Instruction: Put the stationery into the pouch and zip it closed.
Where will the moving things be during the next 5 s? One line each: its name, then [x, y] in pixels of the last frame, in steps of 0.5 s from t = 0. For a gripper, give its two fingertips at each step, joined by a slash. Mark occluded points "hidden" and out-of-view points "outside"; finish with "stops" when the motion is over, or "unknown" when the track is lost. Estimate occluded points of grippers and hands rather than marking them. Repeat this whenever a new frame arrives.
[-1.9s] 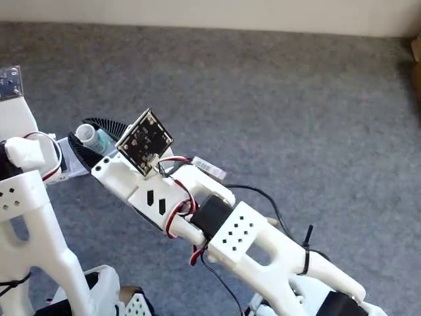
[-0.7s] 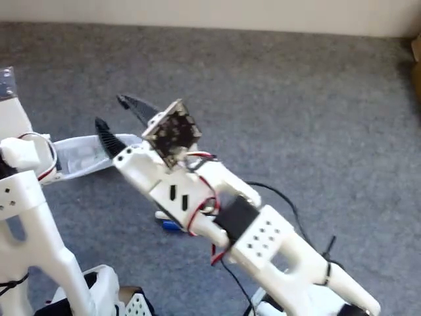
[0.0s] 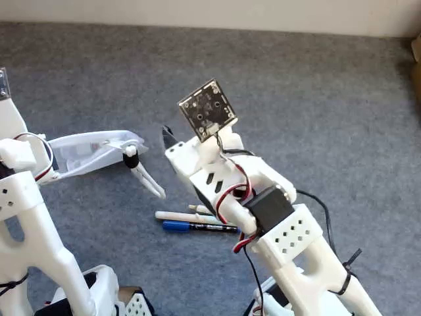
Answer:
right gripper: [164, 126]/[191, 113] [177, 142]/[205, 128] [188, 155]/[216, 141] [197, 166]/[223, 153] [197, 173]/[221, 158] [197, 179]/[220, 163] [197, 180]/[219, 164] [201, 180]/[218, 165] [203, 174]/[211, 164] [197, 162]/[207, 152] [192, 150]/[203, 141]

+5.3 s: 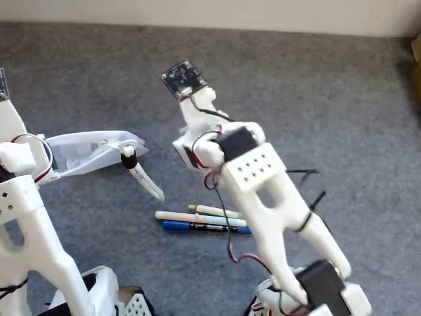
white eraser with barcode: [193, 138] [191, 115] [184, 109] [181, 105] [172, 103] [128, 112] [71, 132] [53, 142] [62, 136] stops
right gripper: [189, 143]/[200, 134] [180, 113]/[197, 105] [171, 105]/[201, 95] [167, 100]/[206, 89] [157, 100]/[195, 91] [113, 113]/[144, 101] [54, 135]/[81, 118] [37, 142]/[56, 127] [46, 136]/[59, 119] stops

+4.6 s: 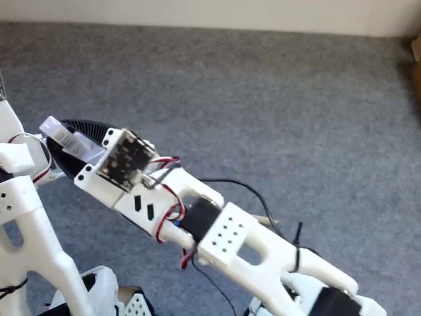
right gripper: [47, 138]/[61, 120] [47, 137]/[60, 122] [51, 137]/[70, 109] [60, 130]/[79, 102] [74, 124]/[94, 97] [90, 126]/[111, 98] [106, 139]/[127, 109] [132, 160]/[154, 129] [161, 189]/[184, 160] [169, 207]/[192, 180] [174, 215]/[195, 189]

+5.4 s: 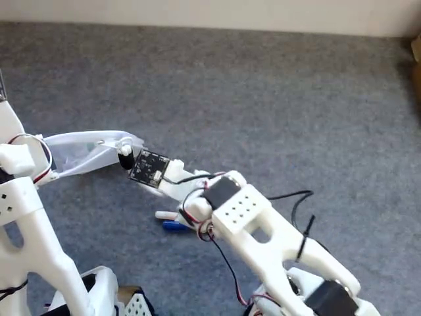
beige pencil: hidden [234, 215] [230, 214] [226, 212] [223, 215] [218, 220] [210, 213] [198, 195] [174, 178] [138, 165] [118, 157]
blue and black marker: [207, 227] [207, 227] [207, 228] [207, 228] [207, 231] [203, 237] stops
right gripper: [186, 217]/[203, 193] [195, 222]/[208, 199] [197, 217]/[206, 201] [199, 213]/[204, 202] [195, 204]/[200, 197] [194, 196]/[200, 190] [191, 186]/[199, 181] [182, 168]/[191, 162] [155, 152]/[167, 143] [122, 146]/[133, 135] [105, 139]/[115, 127]

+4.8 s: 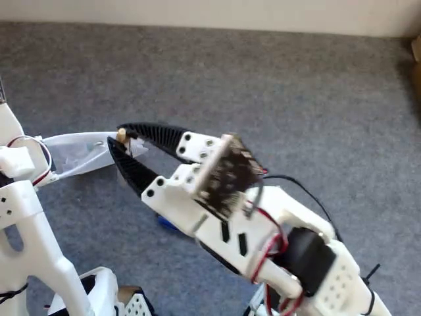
translucent white zip pouch: [92, 153] [93, 153] [103, 155] stops
beige pencil: [122, 157] [112, 158] [98, 142] [93, 137] [80, 132] [88, 142] [91, 145] hidden [84, 165] stops
left gripper: [55, 169]/[54, 176] [55, 169]/[55, 176] [71, 165]/[69, 172] [71, 165]/[70, 172] [71, 165]/[70, 172] [71, 165]/[70, 172] [69, 166]/[68, 173] [66, 167]/[64, 174] stops
right gripper: [109, 138]/[118, 126] [100, 141]/[110, 128] [92, 125]/[104, 112] [86, 120]/[98, 107] [66, 118]/[76, 106] [62, 134]/[69, 123] [62, 138]/[69, 118] [62, 142]/[72, 107] [63, 156]/[72, 120] [81, 173]/[88, 135] [108, 186]/[113, 149]

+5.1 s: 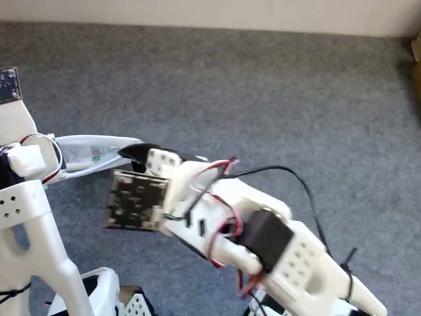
translucent white zip pouch: [99, 155] [99, 155] [91, 153] stops
blue and black marker: hidden hidden [202, 236] [202, 236] [201, 236] [201, 235] hidden [204, 228] stops
left gripper: [65, 167]/[64, 174] [65, 167]/[64, 174] [54, 169]/[53, 175] stops
right gripper: [113, 189]/[118, 152] [150, 222]/[152, 197] [171, 206]/[187, 186] [173, 213]/[188, 193] [174, 224]/[187, 205] [173, 227]/[185, 208] [174, 224]/[185, 208] [178, 222]/[186, 209] stops

